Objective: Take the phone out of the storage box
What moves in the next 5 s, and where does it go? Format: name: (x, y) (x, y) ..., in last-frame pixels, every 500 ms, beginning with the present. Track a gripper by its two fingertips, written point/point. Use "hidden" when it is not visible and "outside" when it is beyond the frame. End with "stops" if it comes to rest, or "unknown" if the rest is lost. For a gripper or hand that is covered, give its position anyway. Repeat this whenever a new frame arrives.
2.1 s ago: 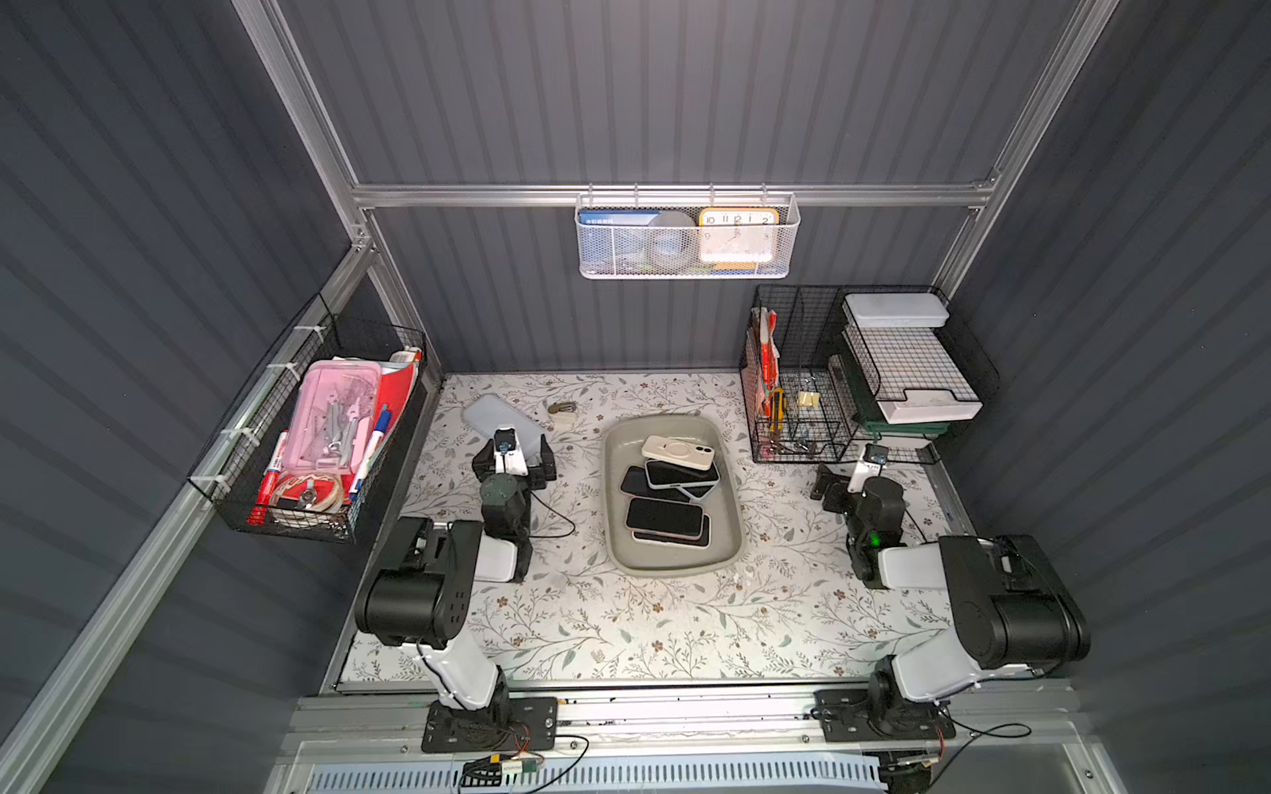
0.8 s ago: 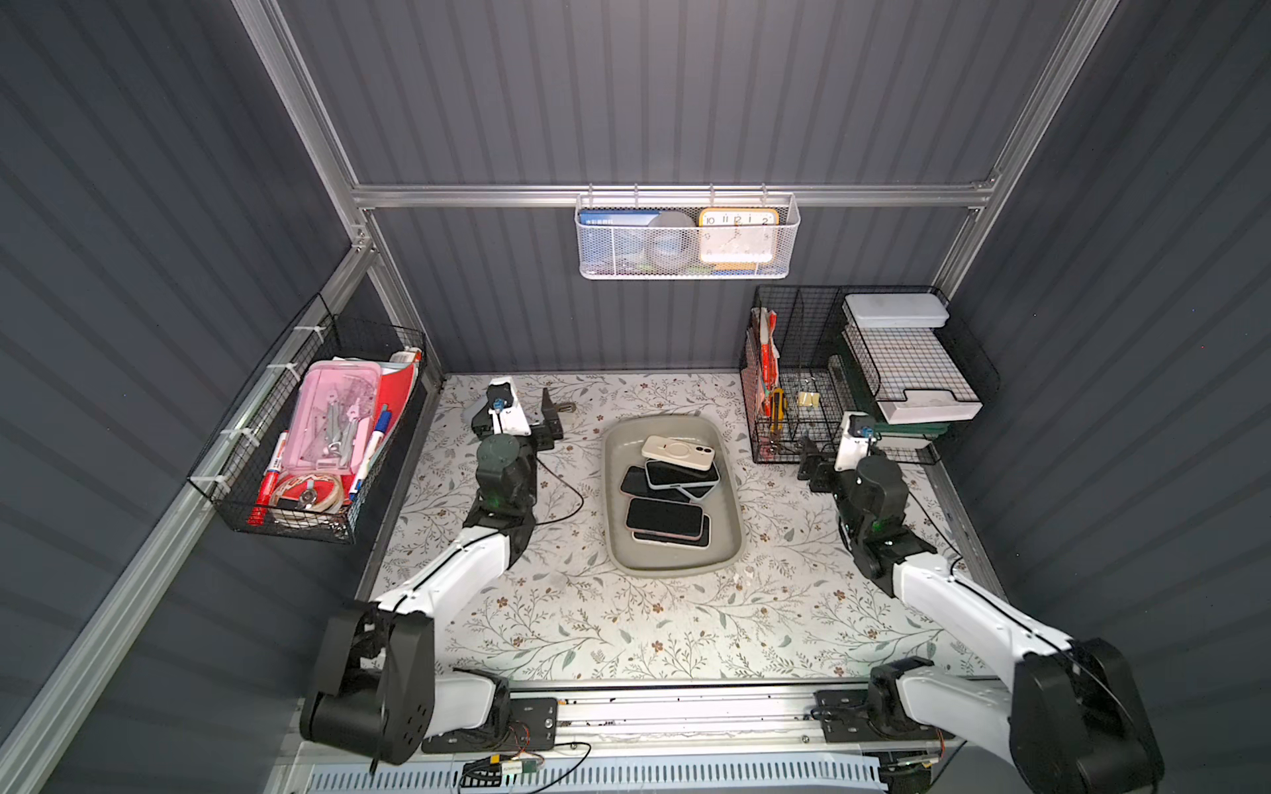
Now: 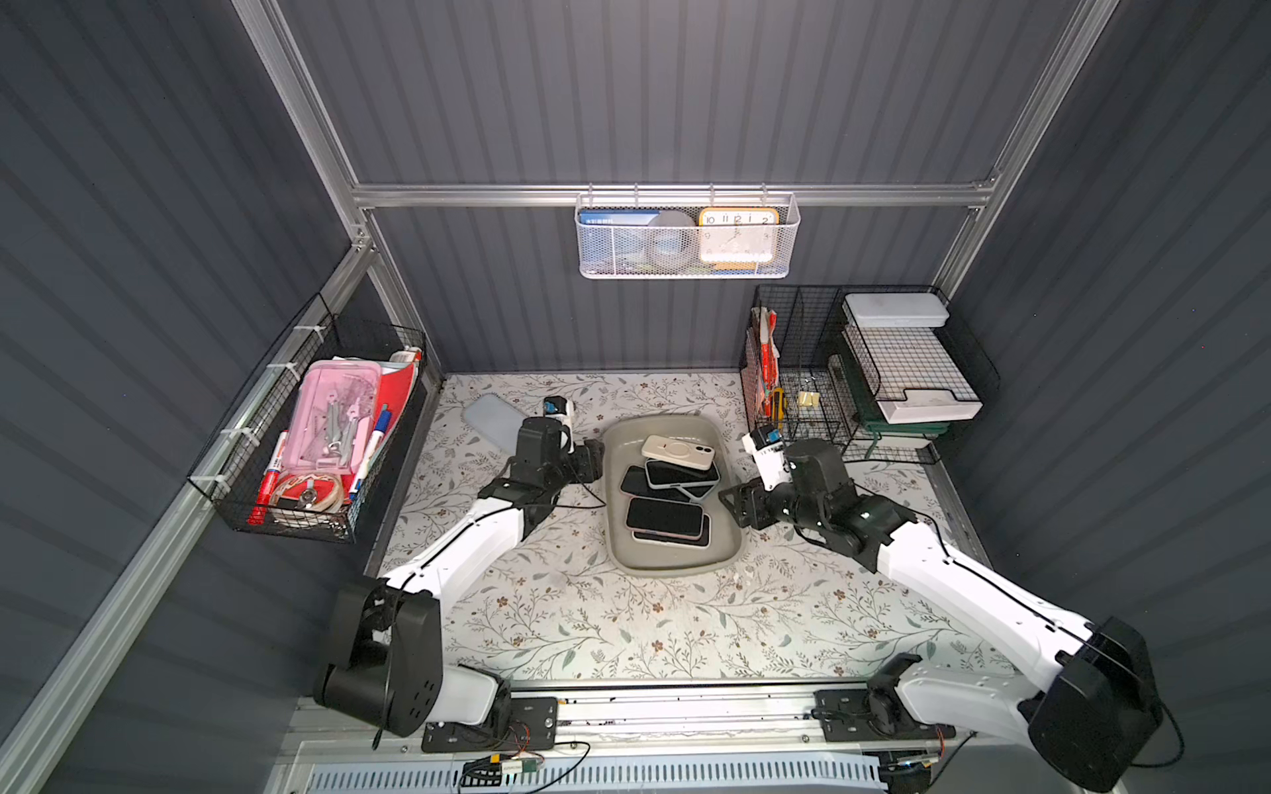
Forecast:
left gripper: (594, 468)/(596, 441) (613, 495)/(611, 467) (620, 504)/(620, 476) (622, 504)/(622, 476) (624, 502)/(624, 474) (623, 502)/(623, 476) (622, 500)/(622, 478) (617, 499)/(618, 485) stops
right gripper: (723, 500)/(747, 488) (693, 529)/(714, 511) (671, 554)/(685, 532) (671, 544)/(683, 516) stops

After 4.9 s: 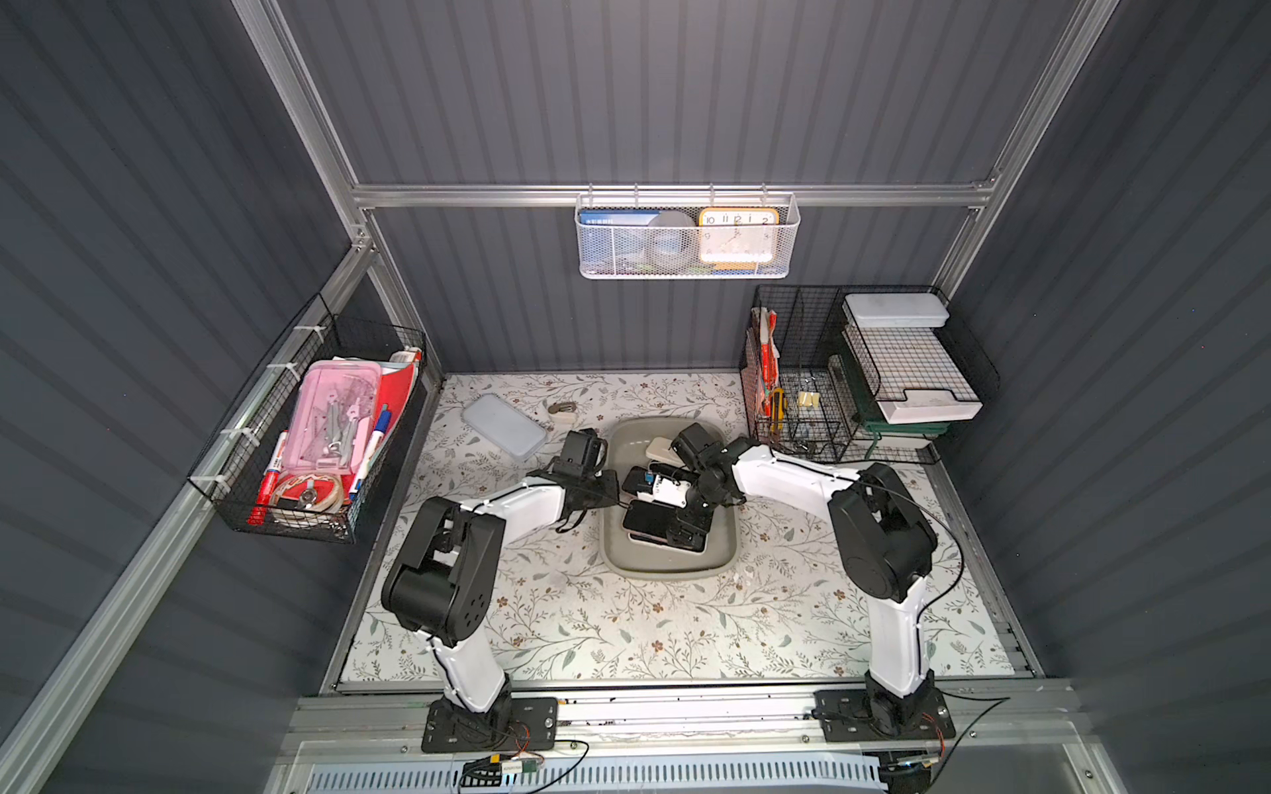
black phone with pink edge: (661, 520) (661, 520) (661, 520) (663, 513) (704, 477) (785, 500) (794, 517) stops
left gripper: (614, 498)/(616, 486) (614, 498)/(616, 486) (614, 498)/(616, 486) (617, 500)/(619, 481) (621, 495)/(622, 469) (623, 487)/(622, 459) (625, 484)/(623, 457) stops
right gripper: (673, 542)/(683, 508) (673, 542)/(683, 508) (673, 542)/(683, 508) (677, 536)/(691, 508) (712, 504)/(732, 484) (774, 517)/(805, 512) (777, 524)/(814, 520) (774, 520)/(812, 516) (773, 518)/(812, 514) (767, 518)/(820, 514) (750, 488)/(785, 479)

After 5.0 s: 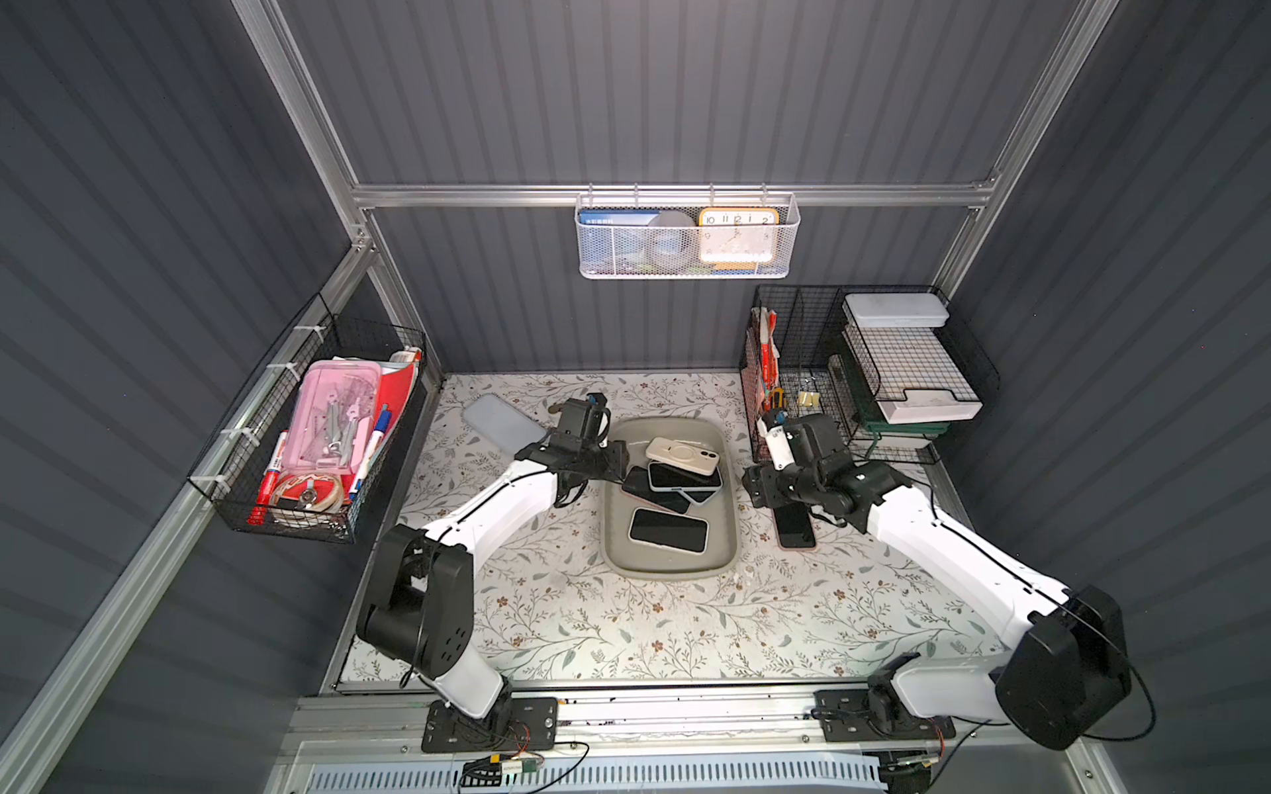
light blue phone: (683, 476) (683, 476) hidden hidden hidden (683, 476) (683, 476) (683, 476) (682, 472) (692, 468) (726, 447)
left gripper: (628, 474)/(626, 447) (624, 496)/(624, 470) (620, 504)/(622, 482) (618, 503)/(620, 486) (618, 502)/(620, 486) (618, 502)/(620, 486) (618, 502)/(620, 486) (618, 502)/(620, 486) (621, 501)/(622, 480) (626, 487)/(628, 462) (631, 450)/(643, 421)
right gripper: (749, 486)/(782, 476) (695, 470)/(717, 457) (665, 508)/(683, 484) (655, 502)/(672, 481) (652, 499)/(666, 480) (653, 497)/(664, 478) (655, 495)/(663, 478) (658, 491)/(664, 478) (661, 486)/(667, 475) (679, 475)/(684, 463) (729, 438)/(726, 428)

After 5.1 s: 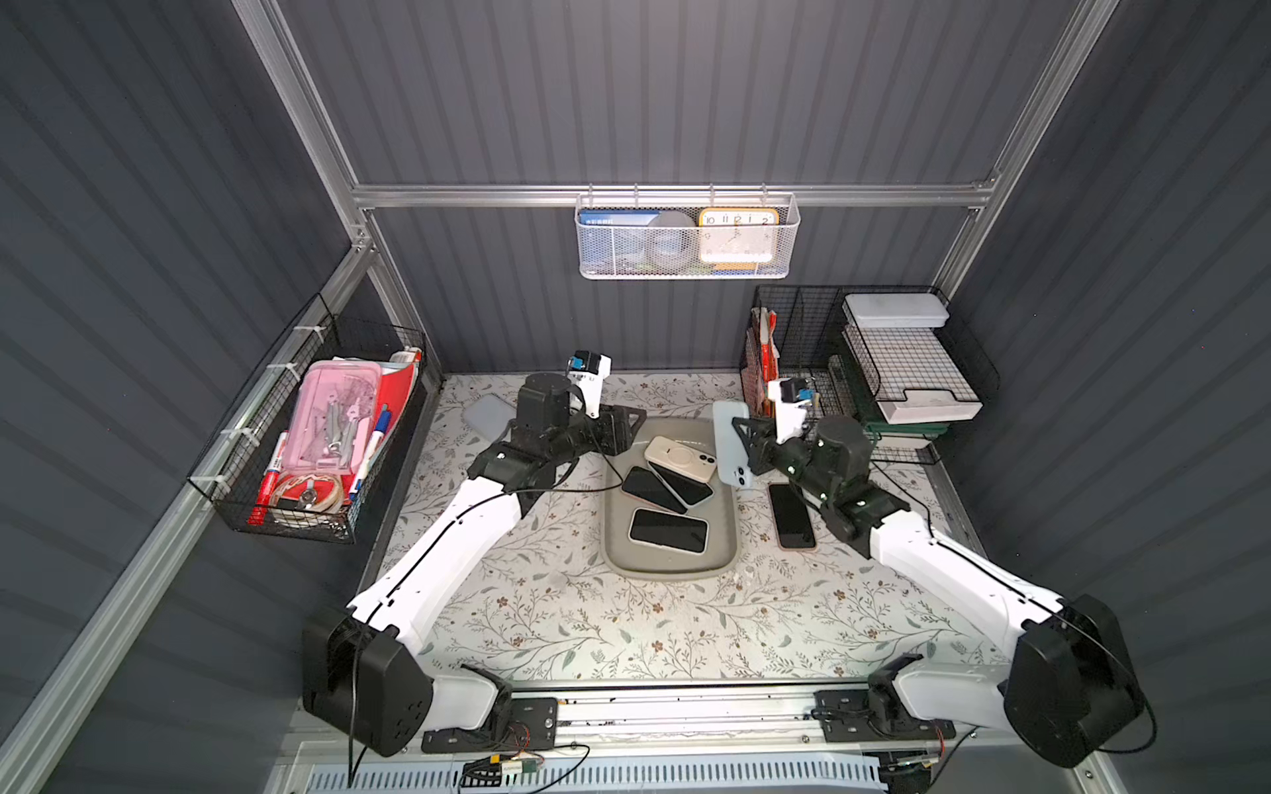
light blue phone: (733, 443) (744, 412) (737, 407) (729, 407) (727, 411) (725, 412) (720, 398) (712, 377) (697, 377) (699, 381) (701, 395)
left gripper: (632, 443)/(645, 413) (668, 455)/(677, 427) (688, 448)/(688, 427) (708, 444)/(704, 427) (713, 437)/(712, 429) (712, 435)/(712, 429) (708, 423)/(707, 417) (700, 402)/(697, 396) (683, 401)/(679, 393) stops
right gripper: (739, 431)/(735, 421) (764, 396)/(758, 386) (757, 387)/(751, 379) (749, 385)/(743, 378) (747, 387)/(741, 381) (757, 403)/(749, 388) (773, 438)/(765, 414) (779, 455)/(772, 427) (763, 437)/(761, 411) (761, 433)/(757, 409) (770, 443)/(769, 415)

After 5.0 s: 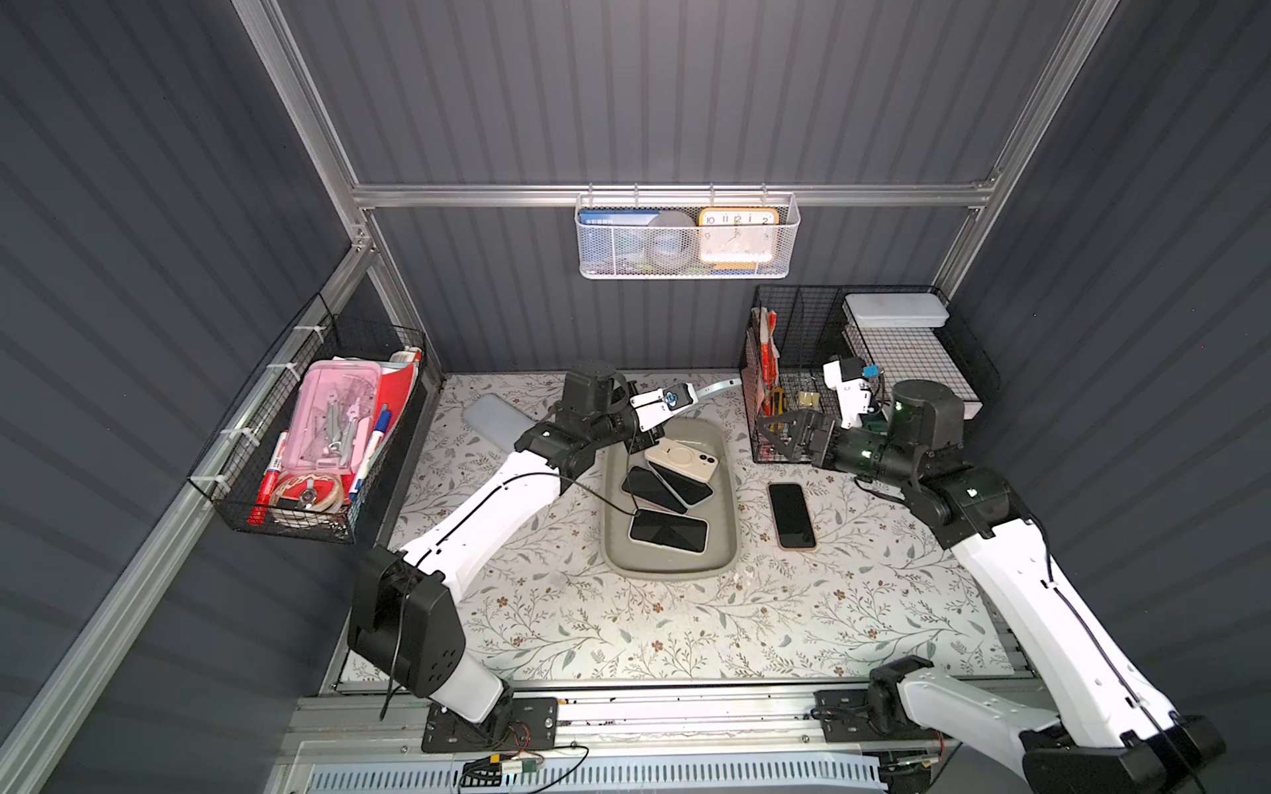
light blue phone: (701, 395) (701, 401) (701, 395) (703, 403) (703, 405) (703, 403) (703, 403) (705, 406) (717, 406) (762, 420) (812, 465)
left gripper: (685, 405)/(681, 395) (687, 407)/(687, 397) (687, 399)/(687, 389) (689, 405)/(691, 393) (689, 407)/(691, 395) (689, 407)/(691, 393) (687, 411)/(693, 389) (683, 419)/(697, 380) (678, 423)/(692, 372) (686, 416)/(669, 364) (689, 399)/(649, 376)
right gripper: (770, 443)/(769, 415) (733, 423)/(731, 403) (711, 425)/(717, 401) (711, 417)/(717, 399) (711, 415)/(717, 403) (711, 413)/(715, 405) (711, 413)/(715, 405) (713, 415)/(717, 408) (723, 417)/(727, 409) (765, 434)/(769, 425) (809, 478)/(814, 468)

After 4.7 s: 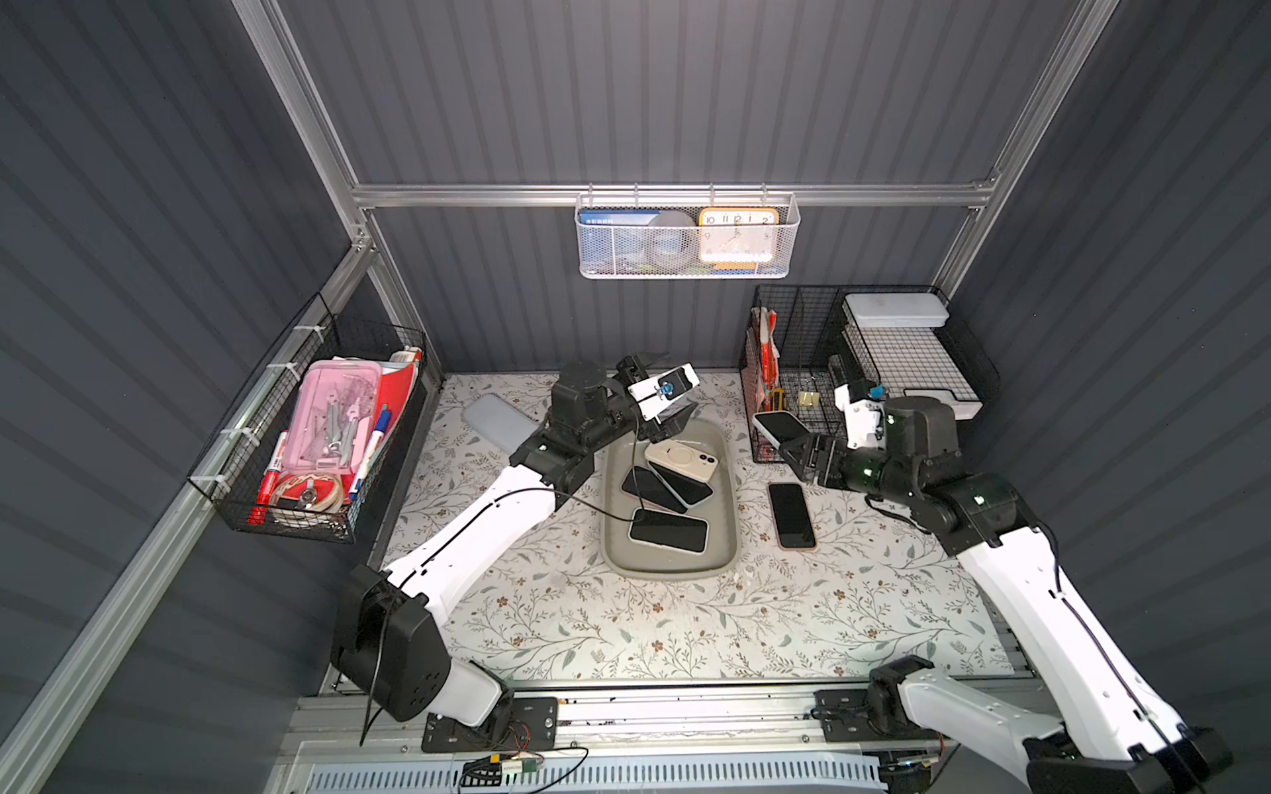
light blue phone: (784, 433) (830, 486) (842, 488) (847, 489) (840, 491) (836, 494) stops
left gripper: (691, 411)/(655, 359) (687, 391)/(645, 387) (688, 402)/(649, 398) (690, 411)/(652, 407) (691, 415)/(653, 411) (691, 415)/(653, 411) (691, 415)/(653, 411) (689, 411)/(649, 407) (689, 411)/(649, 407) (689, 409)/(649, 405) (670, 448)/(649, 433)
right gripper: (786, 449)/(790, 439) (824, 498)/(830, 488) (834, 498)/(840, 488) (837, 499)/(843, 489) (831, 501)/(837, 491) (826, 504)/(832, 494) (820, 510)/(826, 500) (824, 508)/(828, 498) (824, 508)/(828, 496) (826, 510)/(830, 490) (776, 504)/(787, 484)

